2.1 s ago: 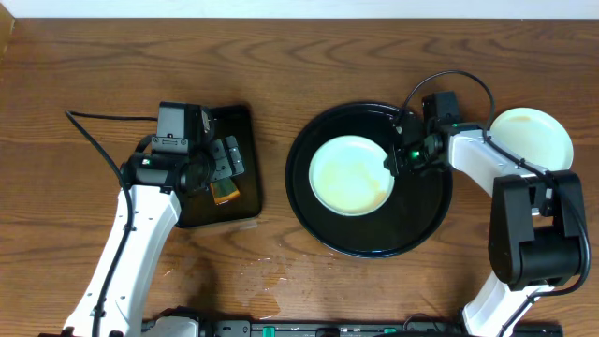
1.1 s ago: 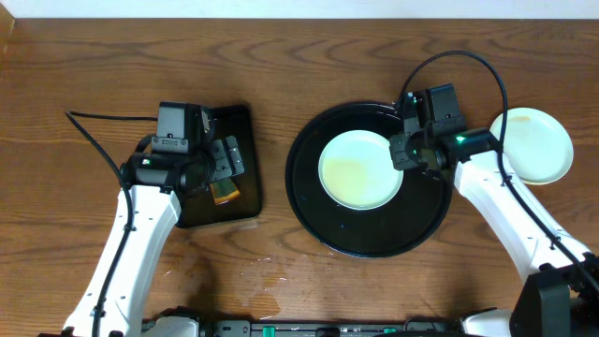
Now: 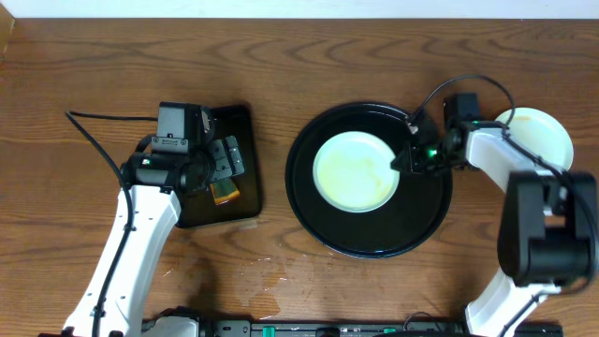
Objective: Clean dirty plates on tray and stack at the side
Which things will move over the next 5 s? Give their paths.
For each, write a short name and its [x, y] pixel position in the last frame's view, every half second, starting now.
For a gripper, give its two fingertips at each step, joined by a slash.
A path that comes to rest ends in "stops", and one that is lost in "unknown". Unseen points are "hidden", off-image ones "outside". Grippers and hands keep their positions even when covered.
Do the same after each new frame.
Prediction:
pale green plate: [356, 171] [363, 149] [369, 133] [371, 136] [374, 140] [379, 150] [393, 190] [393, 192] [389, 183] [382, 172] [375, 174]
robot's right gripper: [392, 165]/[392, 165] [419, 136]/[419, 136] [399, 135]/[399, 135] [397, 135]/[397, 135] [397, 135]/[397, 135] [401, 133]/[401, 133] [438, 144]/[456, 145] [432, 169]/[451, 174] [425, 185]/[428, 186] [426, 176]/[426, 176] [408, 150]/[408, 150]

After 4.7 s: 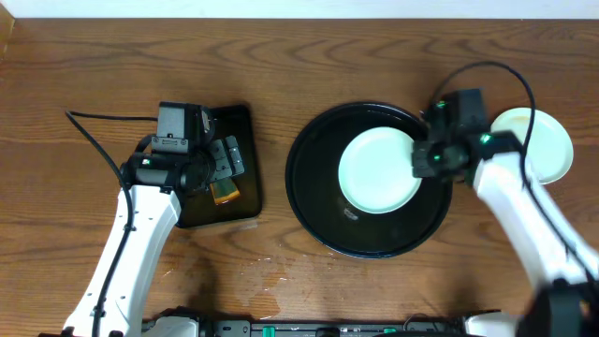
pale green plate: [380, 169] [373, 176] [370, 176] [359, 174] [368, 162] [377, 150] [383, 143] [382, 143] [370, 147] [368, 147] [398, 136]
robot's right gripper: [420, 157]/[420, 157] [411, 151]/[414, 150] [404, 173]/[418, 176] [400, 176]/[400, 176] [425, 146]/[425, 146] [417, 144]/[417, 144] [421, 142]/[421, 142] [421, 141]/[421, 141] [395, 145]/[395, 145] [390, 146]/[390, 146] [432, 124]/[432, 124]

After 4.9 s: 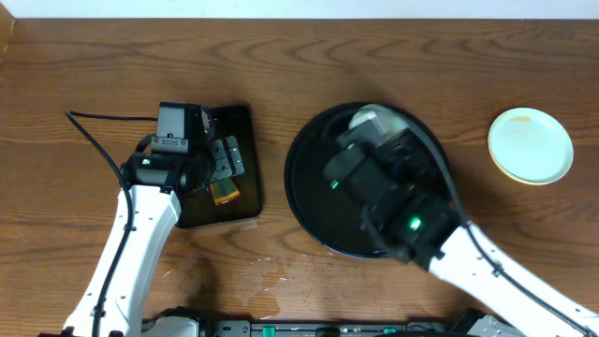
pale green plate: [380, 134] [468, 145] [555, 156] [586, 177] [597, 189] [597, 192] [597, 193] [597, 194] [597, 195] [576, 174] [540, 143]
robot's right gripper: [408, 132]/[408, 132] [550, 132]/[550, 132] [577, 162]/[582, 169] [567, 150]/[570, 153] [544, 161]/[549, 165] [488, 105]/[507, 109] [583, 173]/[596, 190] outside outside outside [564, 173]/[564, 173]

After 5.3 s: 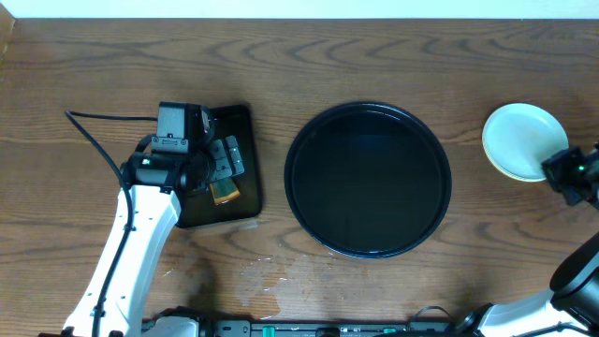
robot's left gripper: [197, 166]/[238, 157] [197, 166]/[238, 157] [197, 166]/[238, 157] [197, 166]/[238, 157] [197, 166]/[239, 157] [197, 166]/[239, 157] [197, 166]/[239, 157] [195, 180]/[236, 172] [163, 174]/[207, 169] [155, 191]/[198, 184] [157, 197]/[199, 188]
robot's right gripper: [543, 167]/[543, 167] [491, 108]/[507, 114] [372, 159]/[413, 128] [391, 155]/[442, 130] [404, 204]/[453, 186] stops

